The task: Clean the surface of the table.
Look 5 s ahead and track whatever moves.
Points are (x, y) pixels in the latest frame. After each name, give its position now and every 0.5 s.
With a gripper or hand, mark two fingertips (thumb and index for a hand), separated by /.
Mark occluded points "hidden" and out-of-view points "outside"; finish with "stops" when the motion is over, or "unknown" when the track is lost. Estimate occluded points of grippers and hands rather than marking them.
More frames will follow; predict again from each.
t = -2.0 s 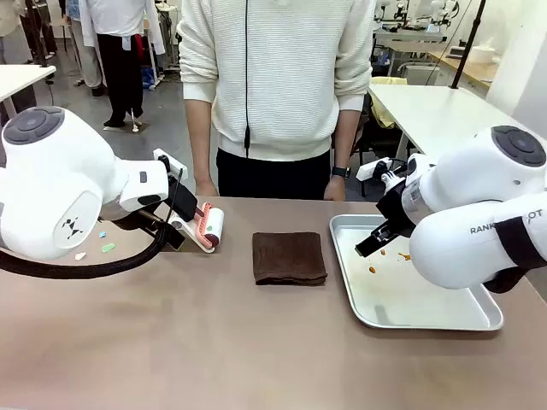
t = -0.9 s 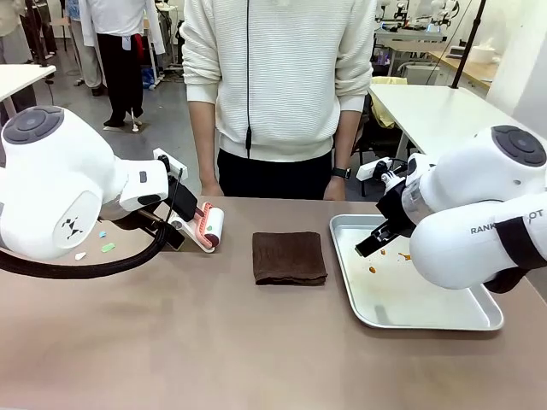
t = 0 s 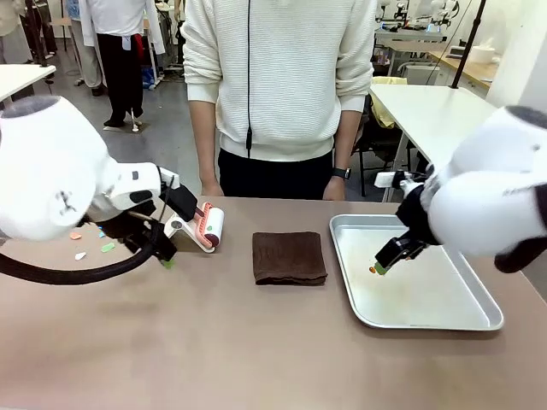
robot's left gripper: (173, 262)/(142, 247) (127, 233)/(102, 236) outside outside (4, 171)/(12, 207) (1, 171)/(9, 207) (1, 149)/(4, 186) (89, 126)/(76, 158) (156, 156)/(129, 176) (170, 177)/(139, 195) (176, 181)/(146, 199)
robot's right gripper: (405, 253)/(375, 268) (444, 255)/(418, 244) (542, 234)/(545, 199) outside (541, 267)/outside (542, 267)/outside (539, 238)/(540, 205) (455, 204)/(435, 183) (364, 236)/(329, 227) (330, 264)/(293, 261) (331, 265)/(294, 260)

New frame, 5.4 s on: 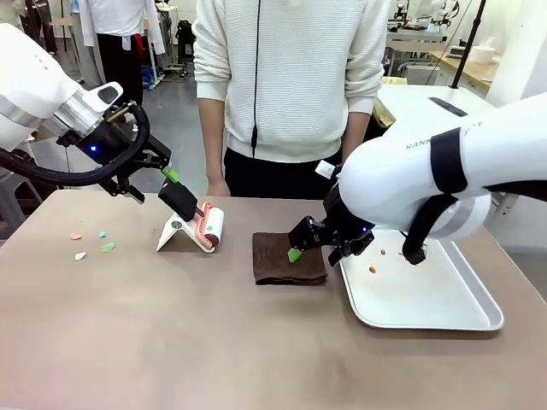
pink lint roller with black handle: (194, 214) (194, 214) (194, 214) (194, 214) (194, 214) (194, 214) (194, 214) (194, 214) (195, 214) (200, 208) (205, 192)
brown folded cloth: (289, 258) (289, 258) (289, 258) (289, 258) (289, 258) (289, 258) (289, 258) (289, 258) (288, 258) (282, 258) (286, 247)
robot's left gripper: (177, 182)/(147, 201) (184, 184)/(155, 203) (187, 186)/(158, 204) (186, 186)/(157, 204) (187, 187)/(158, 204) (188, 186)/(158, 203) (181, 196)/(174, 200) (185, 196)/(178, 200) (186, 195)/(179, 199) (188, 191)/(182, 196) (194, 179)/(189, 185)
robot's right gripper: (328, 263)/(291, 257) (316, 249)/(280, 238) (316, 249)/(280, 241) (324, 253)/(288, 247) (325, 255)/(290, 252) (324, 256)/(289, 253) (310, 260)/(300, 259) (301, 257)/(298, 257) (301, 256)/(297, 256) (297, 256)/(293, 255) (285, 237)/(283, 234)

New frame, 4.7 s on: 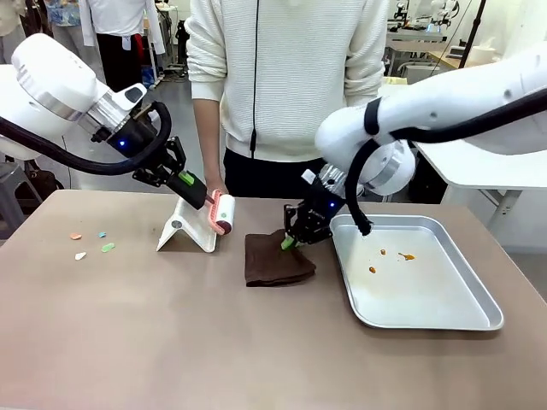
pink lint roller with black handle: (203, 202) (206, 186) (159, 185) (45, 209) (3, 218) stops
brown folded cloth: (277, 259) (292, 239) (333, 246) (442, 242) (494, 245) (506, 257) (506, 259) (506, 259) (506, 259) (506, 259) (499, 256)
hand on the right: outside (327, 205)/(336, 218) (327, 204)/(336, 217) (326, 204)/(334, 217) (325, 204)/(333, 217) (325, 203)/(333, 216) (324, 200)/(332, 213) (323, 182)/(327, 198) (337, 172)/(356, 191) (353, 171)/(381, 191) (355, 168)/(383, 189)
robot's left gripper: (192, 185)/(186, 190) (191, 172)/(186, 178) (136, 170)/(134, 177) (8, 195)/(9, 202) outside outside stops
robot's right gripper: (289, 252)/(286, 250) (292, 225)/(290, 222) (341, 230)/(340, 226) (455, 224)/(456, 220) (513, 232)/(514, 228) (520, 244)/(521, 240) (520, 245)/(521, 241) (520, 245)/(521, 241) (520, 245)/(521, 241) (520, 245)/(521, 241) (514, 243)/(515, 239)

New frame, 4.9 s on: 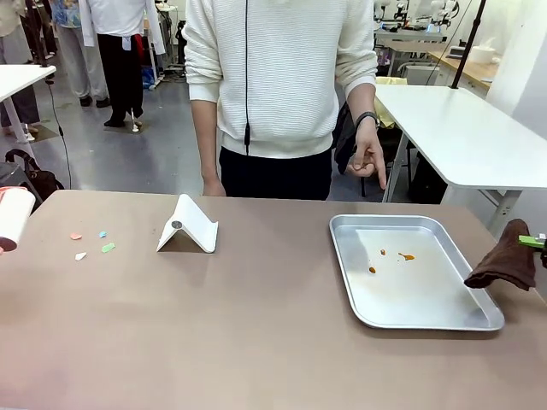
brown folded cloth: (504, 259) (476, 244) (462, 240) (457, 242) (441, 250) (420, 255) (401, 259) (392, 264) (393, 262) (394, 261) (401, 261)
hand on the left: (225, 204)/(217, 216) (225, 204)/(217, 216) (224, 204)/(217, 216) (224, 205)/(216, 217) (221, 206)/(213, 218) (214, 207)/(207, 219) (207, 208)/(200, 220) (206, 209)/(199, 221) (208, 209)/(201, 221) (209, 209)/(203, 221) (218, 208)/(210, 220)
hand on the right: (356, 168)/(384, 189) (353, 169)/(379, 189) (351, 169)/(377, 190) (351, 169)/(376, 190) (346, 170)/(372, 191) (337, 174)/(363, 194) (327, 185)/(346, 202) (317, 200)/(325, 214) (316, 202)/(325, 215) (316, 203)/(325, 216) (321, 205)/(330, 218)
robot's right gripper: (517, 245)/(519, 241) (482, 226)/(482, 223) (469, 225)/(466, 223) (460, 225)/(456, 224) (433, 242)/(430, 241) (411, 250)/(407, 249) (383, 254)/(380, 253) (373, 270)/(370, 268) (368, 279)/(366, 278) (372, 265)/(369, 265) (384, 258)/(381, 256)

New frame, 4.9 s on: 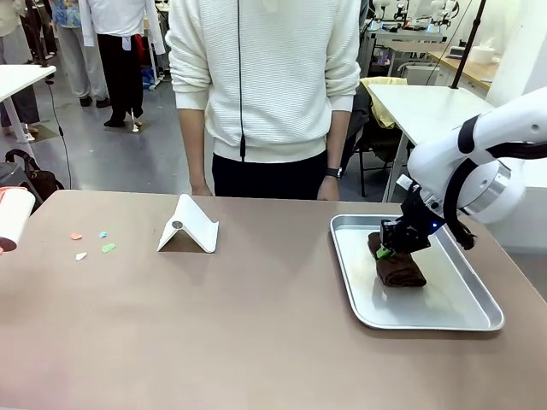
brown folded cloth: (397, 261) (416, 265) (425, 275) (413, 259) (417, 241) (445, 219) (468, 202) stops
hand on the left: (213, 208)/(206, 220) (231, 207)/(224, 219) (230, 207)/(222, 219) (232, 207)/(224, 219) stops
hand on the right: (318, 205)/(327, 218) (332, 207)/(341, 220) (334, 208)/(342, 221) (335, 208)/(344, 221) (335, 208)/(343, 221) (331, 207)/(340, 220) stops
robot's right gripper: (382, 258)/(379, 257) (405, 260)/(402, 258) (409, 275)/(406, 273) (389, 251)/(388, 248) (442, 200)/(443, 195) (488, 172)/(491, 167) (477, 184)/(479, 180) stops

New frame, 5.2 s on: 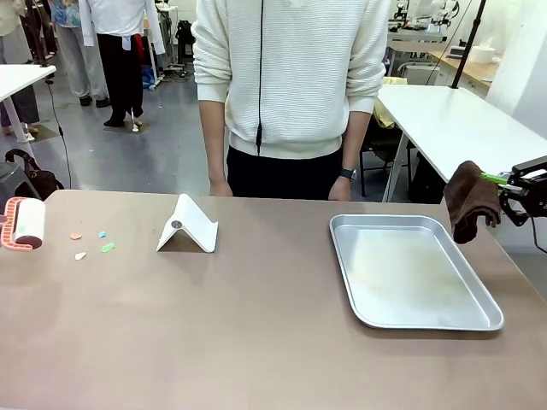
pink lint roller with black handle: (7, 221) (19, 232) (27, 238) (44, 233) (71, 227) (88, 224) (90, 224) (57, 227) (24, 231) (10, 230) (9, 227)
orange paper scrap: (75, 236) (75, 236) (75, 236) hidden hidden (122, 219) hidden hidden hidden hidden hidden
blue paper scrap: (102, 234) (102, 234) (102, 234) (102, 234) hidden hidden hidden hidden (58, 220) (58, 218) (58, 214)
green paper scrap: (108, 248) (108, 248) (108, 248) (108, 248) (108, 248) hidden hidden hidden (44, 255) stops
robot's left gripper: outside outside outside (18, 223)/(13, 230) (51, 217)/(46, 224) (71, 215)/(66, 221) (78, 208)/(75, 214) (15, 182)/(18, 189) outside stops

